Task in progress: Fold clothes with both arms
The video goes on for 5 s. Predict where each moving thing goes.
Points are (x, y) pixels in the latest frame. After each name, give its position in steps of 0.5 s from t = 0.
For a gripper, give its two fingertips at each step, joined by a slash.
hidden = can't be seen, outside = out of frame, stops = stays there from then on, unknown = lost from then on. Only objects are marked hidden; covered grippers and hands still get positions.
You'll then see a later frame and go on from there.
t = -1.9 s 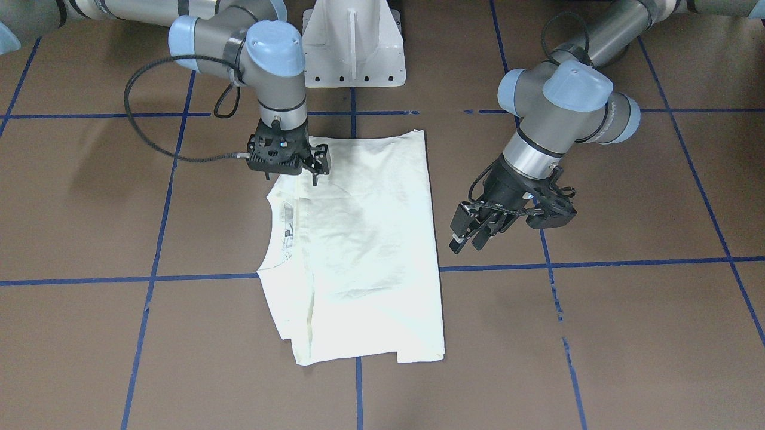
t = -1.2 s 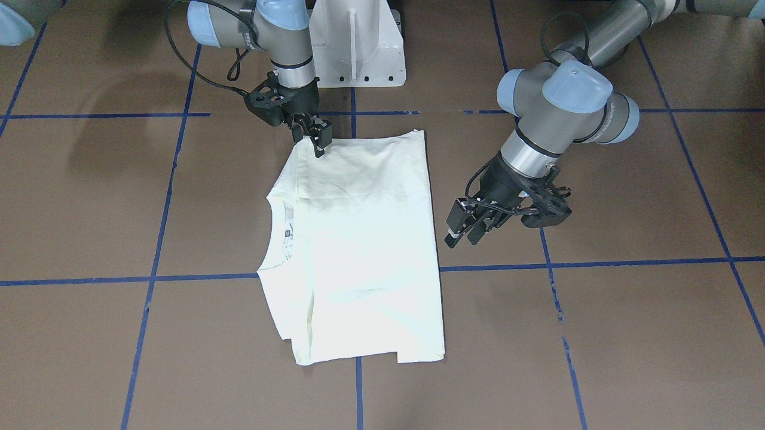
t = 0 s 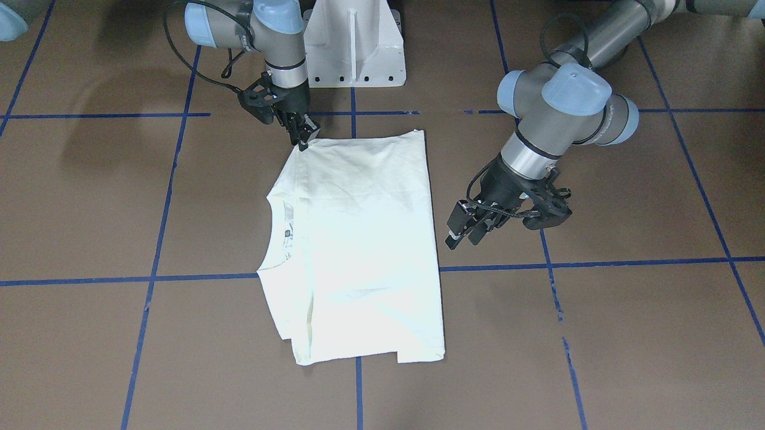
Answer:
white T-shirt: (359, 248) (357, 245) (355, 242) (354, 240) (354, 240) (354, 240) (352, 228) (351, 214) (354, 182) (354, 198) (355, 215)
robot's left gripper: (471, 244)/(449, 247) (466, 238)/(443, 242) (445, 173)/(426, 176) (428, 138)/(412, 142) (421, 133)/(407, 136) (416, 130)/(403, 133) (408, 130)/(407, 130) (414, 102)/(413, 102) (406, 72)/(405, 72) (401, 139)/(399, 139) (414, 195)/(413, 196)
robot's right gripper: (304, 151)/(295, 145) (300, 143)/(299, 142) (292, 137)/(292, 137) (292, 137)/(292, 136) (293, 136)/(292, 136) (293, 136)/(292, 136) (293, 136)/(292, 135) (305, 109)/(304, 109) (296, 86)/(296, 86) (293, 133)/(293, 132) (291, 189)/(290, 189)

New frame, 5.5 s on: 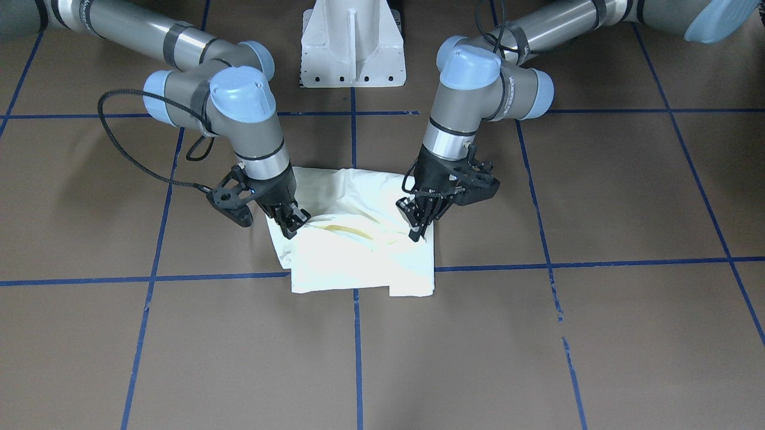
white T-shirt: (355, 232) (357, 238) (359, 245) stops
robot's left gripper: (415, 239)/(413, 239) (421, 265)/(420, 265) (437, 267)/(425, 268) (441, 251)/(440, 251) (422, 232)/(422, 232) (422, 196)/(422, 196) (426, 177)/(426, 177) (425, 198)/(425, 198) (422, 247)/(418, 246) (428, 269)/(419, 268) (432, 278)/(422, 277)
robot's right gripper: (291, 236)/(290, 236) (286, 263)/(285, 262) (284, 271)/(283, 270) stops

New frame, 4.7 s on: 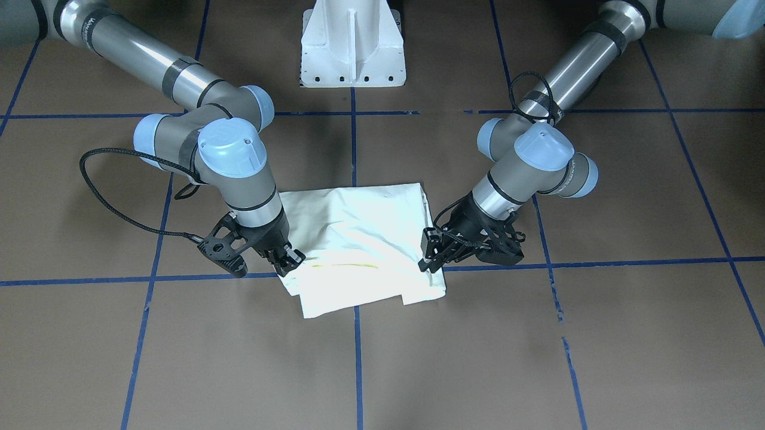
white T-shirt: (361, 246) (361, 246) (361, 246) (363, 251) (366, 257) stops
robot's left gripper: (430, 274)/(421, 273) (431, 281)/(422, 280) (425, 286)/(419, 286) (426, 289)/(425, 289) (445, 290)/(444, 290) (450, 291)/(449, 291) (458, 299)/(456, 298) (473, 301)/(447, 299) (466, 298)/(449, 296) stops
robot's right gripper: (285, 274)/(284, 273) (285, 274)/(284, 273) (285, 274)/(284, 273) (286, 275)/(285, 275) (292, 280)/(291, 279) (302, 288)/(301, 288) (303, 292)/(297, 289) (324, 285)/(286, 272) (337, 259)/(312, 249) (316, 281)/(316, 281) (286, 318)/(286, 318)

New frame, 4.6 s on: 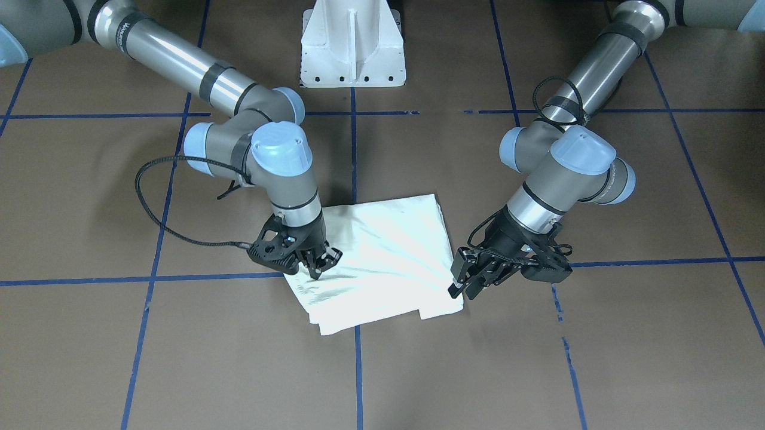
robot's left gripper: (466, 297)/(450, 296) (466, 297)/(450, 296) (511, 291)/(495, 290) (662, 294)/(643, 289) outside outside outside outside outside outside outside
robot's right gripper: (315, 285)/(315, 285) (279, 322)/(279, 322) (154, 340)/(154, 340) outside outside outside outside outside outside outside outside

